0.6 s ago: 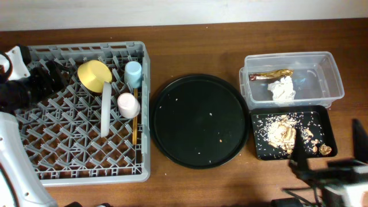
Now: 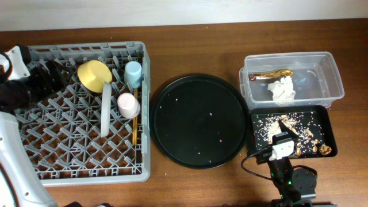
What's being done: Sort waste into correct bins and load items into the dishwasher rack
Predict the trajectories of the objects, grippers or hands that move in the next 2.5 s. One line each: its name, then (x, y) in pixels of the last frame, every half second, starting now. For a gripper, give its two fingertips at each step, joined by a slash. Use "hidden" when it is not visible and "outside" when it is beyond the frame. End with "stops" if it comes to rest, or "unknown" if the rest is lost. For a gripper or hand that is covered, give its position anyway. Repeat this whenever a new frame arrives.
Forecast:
robot's left gripper: (49, 87)/(74, 71) (94, 85)/(129, 87) (87, 122)/(127, 134) (100, 130)/(131, 132) stops

